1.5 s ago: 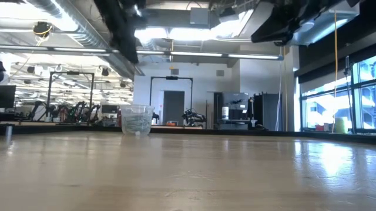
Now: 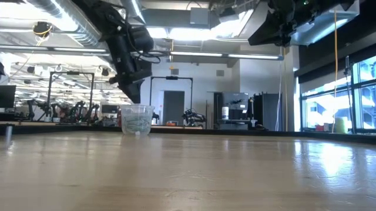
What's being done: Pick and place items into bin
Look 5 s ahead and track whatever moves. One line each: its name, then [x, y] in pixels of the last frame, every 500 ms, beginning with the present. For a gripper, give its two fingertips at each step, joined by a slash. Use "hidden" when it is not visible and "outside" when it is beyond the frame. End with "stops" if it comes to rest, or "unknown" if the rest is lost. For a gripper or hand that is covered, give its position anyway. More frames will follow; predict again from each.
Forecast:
robot's left gripper: [136, 103]/[138, 103] [137, 46]/[139, 44] [113, 40]/[115, 37] [101, 39]/[102, 36] [104, 57]/[105, 54] [104, 67]/[106, 65] stops
robot's right gripper: [248, 42]/[249, 44] [274, 27]/[275, 31] [293, 25]/[291, 30] [294, 35]/[292, 39] [290, 39]/[289, 43] [289, 48]/[288, 51] [289, 56]/[288, 60] stops

